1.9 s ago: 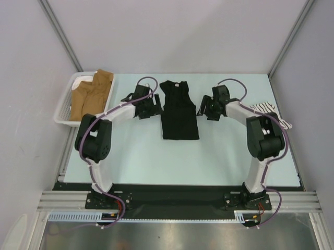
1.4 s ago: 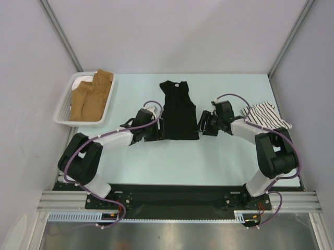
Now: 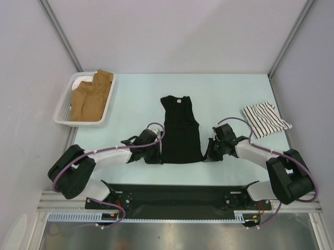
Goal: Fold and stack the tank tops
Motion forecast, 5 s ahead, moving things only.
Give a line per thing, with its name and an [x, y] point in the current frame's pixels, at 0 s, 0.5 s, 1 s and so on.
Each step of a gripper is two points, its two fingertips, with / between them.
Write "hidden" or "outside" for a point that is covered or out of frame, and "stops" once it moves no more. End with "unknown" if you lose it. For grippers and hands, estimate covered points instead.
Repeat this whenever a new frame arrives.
black tank top: [181, 132] [179, 137] [179, 135] [179, 126] [178, 120] [177, 115] stops
robot's left gripper: [162, 162]/[162, 162] [162, 169]/[162, 169] [162, 161]/[162, 161] [159, 134]/[159, 134] [159, 117]/[159, 117] [151, 109]/[162, 104] [152, 112]/[164, 107] [156, 105]/[165, 102] [155, 108]/[163, 105] [158, 108]/[158, 108] [157, 105]/[157, 105]
robot's right gripper: [203, 160]/[203, 160] [201, 164]/[201, 164] [202, 154]/[202, 154] [199, 123]/[199, 123] [195, 106]/[195, 106] [185, 91]/[193, 95] [191, 106]/[200, 110] [186, 98]/[194, 101] [185, 99]/[189, 101] [184, 98]/[184, 98] [186, 98]/[186, 98]

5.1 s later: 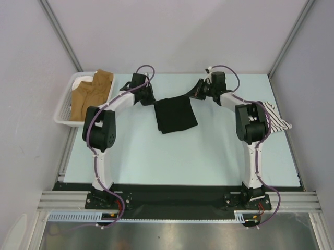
black tank top: [175, 114] [176, 105] [176, 102] [176, 103] [179, 106] [182, 110] [182, 110] [181, 120] [181, 128] [183, 131] [182, 131]
robot's left gripper: [156, 103]/[156, 103] [156, 96]/[156, 96] [148, 96]/[159, 91] [149, 107]/[161, 102] [155, 117]/[167, 114] [158, 124]/[167, 122] [163, 121]/[168, 120] [164, 129]/[164, 129] [163, 146]/[168, 145] [155, 137]/[163, 135] [172, 126]/[175, 125]
robot's right gripper: [187, 95]/[187, 95] [186, 83]/[186, 83] [184, 83]/[189, 87] [189, 101]/[196, 106] [194, 114]/[194, 114] [195, 124]/[195, 124] [194, 125]/[194, 125] [198, 129]/[198, 129] [200, 143]/[205, 146] [202, 128]/[203, 128] [191, 125]/[191, 125]

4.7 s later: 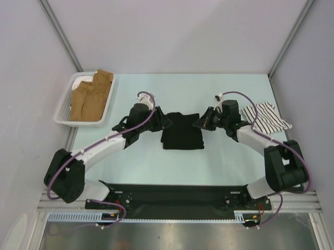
black-and-white striped tank top: [265, 119] [265, 119] [265, 119] [265, 119] [265, 119] [255, 120] [230, 134] stops
robot's left gripper: [166, 124]/[172, 123] [167, 125]/[170, 124] [155, 116]/[165, 113] [151, 127]/[162, 124] [151, 129]/[162, 127] [151, 129]/[162, 127] [151, 131]/[162, 129] [152, 136]/[165, 133] [159, 131]/[170, 128] [169, 129]/[169, 129] [175, 128]/[175, 128]
robot's right gripper: [194, 124]/[194, 124] [196, 126]/[196, 126] [215, 105]/[222, 109] [240, 103]/[250, 110] [246, 110]/[252, 113] [236, 118]/[236, 118] [214, 148]/[221, 149] [201, 126]/[214, 129] [194, 129]/[202, 132] [195, 131]/[195, 131] [197, 121]/[197, 121]

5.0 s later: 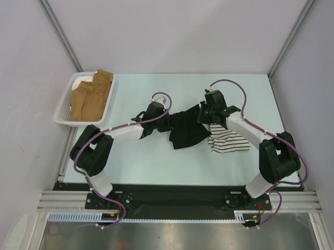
black tank top: [188, 128] [190, 127] [194, 134] [200, 129] [211, 127] [226, 127] [228, 133] stops
robot's left gripper: [175, 127]/[175, 127] [178, 125]/[178, 125] [182, 133]/[182, 133] [186, 135]/[186, 135] [196, 129]/[196, 129] [213, 127]/[213, 127] [217, 135]/[217, 135] [213, 131]/[216, 131] [206, 127]/[218, 127] [211, 119]/[220, 118] [215, 117]/[215, 117]
robot's right gripper: [197, 121]/[197, 121] [202, 120]/[202, 120] [205, 129]/[205, 129] [203, 115]/[203, 115] [212, 115]/[212, 115] [234, 115]/[234, 115] [243, 134]/[243, 134] [245, 131]/[246, 132] [247, 121]/[255, 128] [243, 118]/[248, 122] [244, 117]/[244, 117]

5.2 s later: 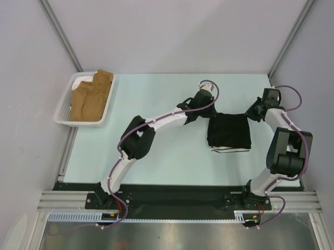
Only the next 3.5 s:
robot's left gripper: [216, 113]/[216, 113] [207, 110]/[219, 110] [218, 116]/[225, 116] [210, 139]/[213, 139] [191, 130]/[201, 130] [154, 142]/[170, 143] [132, 149]/[147, 149] [132, 150]/[148, 151]
robot's right gripper: [247, 115]/[247, 115] [244, 113]/[251, 120] [242, 117]/[242, 117] [240, 135]/[240, 135] [244, 125]/[254, 139] [226, 137]/[238, 148] [213, 149]/[226, 156] [210, 143]/[224, 144]

